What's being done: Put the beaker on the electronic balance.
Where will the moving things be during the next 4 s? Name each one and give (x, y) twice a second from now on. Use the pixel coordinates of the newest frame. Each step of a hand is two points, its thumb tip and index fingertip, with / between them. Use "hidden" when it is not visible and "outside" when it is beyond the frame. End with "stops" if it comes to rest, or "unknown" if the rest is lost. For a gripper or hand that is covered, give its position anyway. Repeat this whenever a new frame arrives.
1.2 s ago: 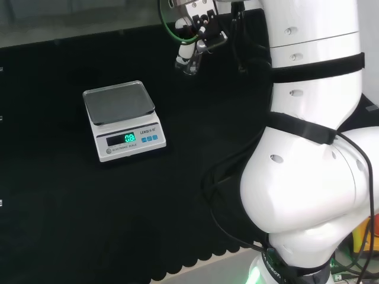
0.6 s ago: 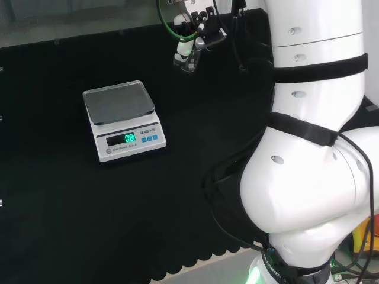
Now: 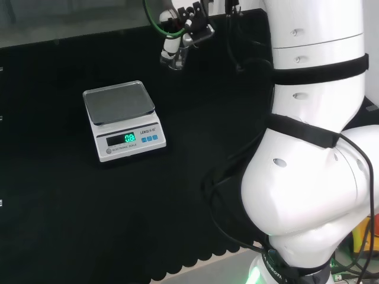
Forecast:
clear glass beaker: (179, 56) (157, 56) (139, 64) (133, 88) (126, 100) (120, 102) stops
robot hand: (165, 61)/(189, 49) (142, 61)/(167, 48) (125, 69)/(150, 55) (120, 92)/(144, 80) (111, 104)/(138, 90) (105, 105)/(134, 91) (100, 100)/(133, 85) (93, 95)/(134, 78) (86, 82)/(137, 66)

